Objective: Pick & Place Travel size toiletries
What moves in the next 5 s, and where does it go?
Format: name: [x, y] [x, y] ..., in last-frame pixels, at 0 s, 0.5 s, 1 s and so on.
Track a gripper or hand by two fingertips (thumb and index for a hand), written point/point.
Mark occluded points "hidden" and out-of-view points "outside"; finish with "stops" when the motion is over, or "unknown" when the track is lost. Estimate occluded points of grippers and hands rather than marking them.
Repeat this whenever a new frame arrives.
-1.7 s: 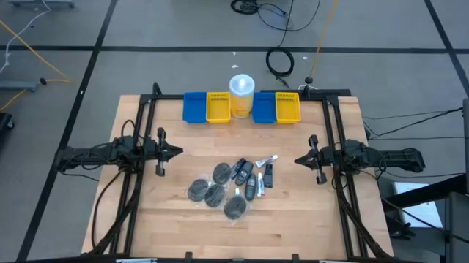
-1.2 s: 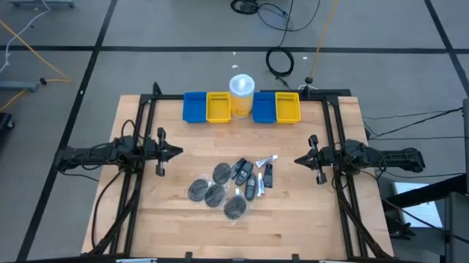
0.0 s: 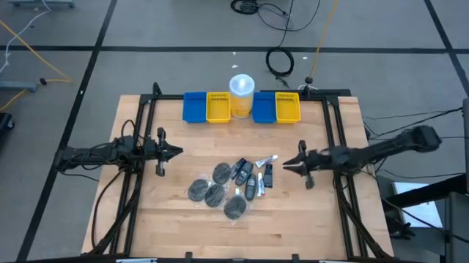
dark navy tube: [268, 175] hidden hidden hidden hidden [268, 162] [278, 112] [281, 110] stops
robot's right gripper: [282, 168]/[281, 164] [263, 179]/[266, 168] [261, 175]/[268, 165] [261, 175]/[270, 167] [265, 173]/[270, 168] [267, 149]/[269, 147] [283, 103]/[286, 102] [283, 103]/[285, 103] [279, 103]/[284, 102] [271, 101]/[277, 98] [258, 166]/[258, 160]

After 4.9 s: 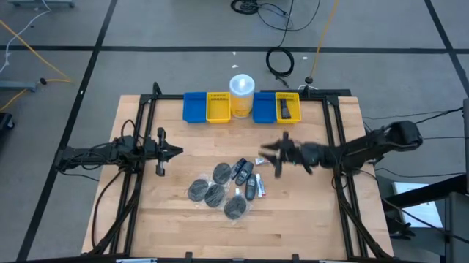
plastic-wrapped black disc: [198, 190] [198, 190] [198, 190] [198, 190] [196, 191] [194, 191] [198, 142] [196, 107] stops
human hand: outside outside outside outside outside outside outside [166, 256]/[152, 249] [166, 250]/[152, 246] [165, 252]/[149, 247] [162, 248]/[144, 244]
robot's left gripper: [184, 149]/[184, 151] [177, 148]/[177, 150] [194, 150]/[194, 151] [201, 167]/[202, 176] [205, 174]/[207, 181] [203, 179]/[203, 180] [204, 124]/[204, 124] [202, 87]/[202, 87] [203, 97]/[203, 97] [199, 100]/[199, 100] [200, 94]/[200, 94]
robot's right gripper: [259, 155]/[260, 149] [250, 182]/[250, 176] [241, 176]/[243, 171] stops

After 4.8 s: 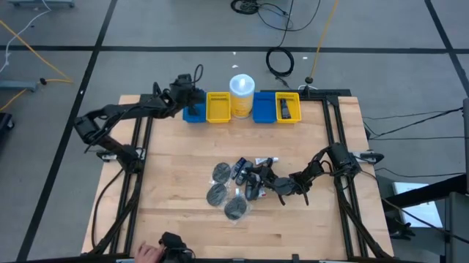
human hand: [163, 247]/[144, 241] [161, 249]/[144, 247] [159, 250]/[144, 251] [157, 252]/[147, 248] [154, 255]/[150, 245] outside outside outside outside outside outside
robot's left gripper: [199, 88]/[199, 88] [197, 97]/[197, 99] [196, 97]/[196, 98] [195, 98]/[195, 98] [192, 93]/[196, 99] [209, 107]/[211, 112] [232, 152]/[232, 153] [236, 153]/[238, 159] [239, 154]/[243, 163] [234, 146]/[239, 155] [237, 148]/[242, 157]
robot's right gripper: [243, 175]/[245, 170] [243, 175]/[245, 170] [243, 174]/[245, 169] [243, 174]/[245, 169] [243, 174]/[245, 169] [243, 174]/[245, 169] [244, 176]/[246, 170] [270, 166]/[273, 161] [276, 162]/[280, 158] stops

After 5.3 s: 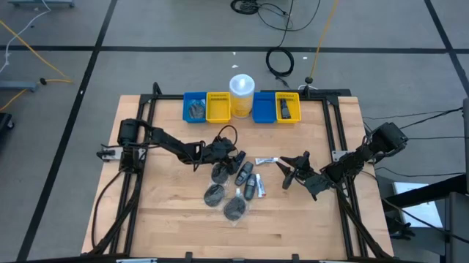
dark navy tube: [237, 161] [237, 157] [237, 158] [237, 156] [240, 153] [244, 166] [246, 165] [247, 165] [252, 156] [264, 142] [277, 126]
robot's left gripper: [237, 150]/[242, 158] [234, 143]/[239, 152] [235, 147]/[241, 155] [237, 150]/[240, 156] [243, 153]/[243, 154] [246, 165]/[246, 168] [248, 164]/[247, 167] [248, 162]/[248, 165] [247, 160]/[246, 168] [226, 156]/[228, 173] [219, 162]/[223, 174]
robot's right gripper: [276, 162]/[279, 158] [276, 162]/[279, 158] [276, 162]/[279, 158] [274, 163]/[278, 159] [266, 163]/[269, 158] [251, 169]/[254, 156] [250, 169]/[252, 157] [250, 167]/[251, 160] [252, 162]/[253, 157] [283, 119]/[288, 116] [291, 101]/[296, 99]

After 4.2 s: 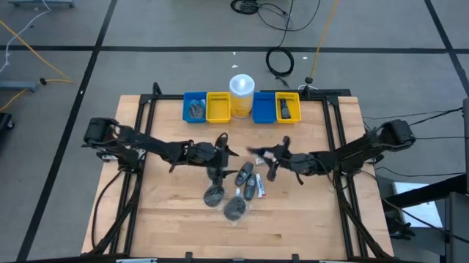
dark navy tube: [256, 151] [269, 135] [282, 119] [290, 110] [291, 110] [291, 111] [292, 111] [292, 111] [292, 111] hidden hidden
white toothpaste tube: [267, 161] [267, 161] [267, 161] [267, 161] [267, 161] [267, 161] [266, 160] [260, 152] [257, 125] [260, 114] [262, 104]
robot's left gripper: [239, 155]/[238, 170] [222, 161]/[225, 177] [219, 163]/[224, 175] [219, 163]/[224, 175] [219, 162]/[224, 174] [219, 160]/[224, 172] [218, 162]/[222, 174] [199, 143]/[208, 153] [192, 145]/[202, 152] [203, 152]/[212, 161] [204, 153]/[212, 162]
robot's right gripper: [259, 151]/[262, 147] [290, 106]/[296, 103] [289, 102]/[294, 101] [285, 106]/[293, 102] [273, 119]/[279, 112] [266, 155]/[268, 146] [267, 165]/[267, 157] [258, 153]/[258, 152] [257, 120]/[258, 119] [267, 100]/[269, 100] [261, 105]/[262, 105]

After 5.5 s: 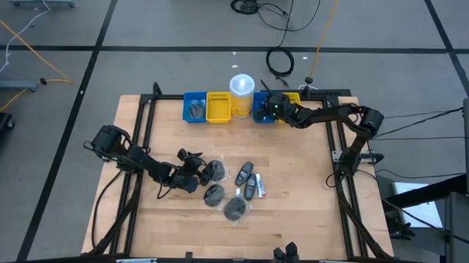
plastic-wrapped black disc: [215, 171] [215, 171] [215, 171] hidden [207, 170] [204, 169] stops
small gray bottle: [244, 173] [244, 173] [244, 173] [244, 173] [244, 172] [239, 166] hidden hidden hidden [221, 108] [222, 108]
robot's left gripper: [204, 154]/[212, 163] [212, 158]/[219, 168] [241, 163]/[246, 175] [249, 165]/[255, 176] [237, 164]/[244, 174] [233, 158]/[239, 164] [216, 116]/[224, 121] [215, 102]/[223, 106] [213, 104]/[224, 108] [216, 97]/[227, 103] [211, 119]/[221, 127]
robot's right gripper: [257, 103]/[263, 101] [257, 143]/[260, 138] [267, 160]/[269, 156] [269, 160]/[272, 157] [272, 167]/[274, 164] [275, 164]/[277, 161] [277, 158]/[279, 156] stops

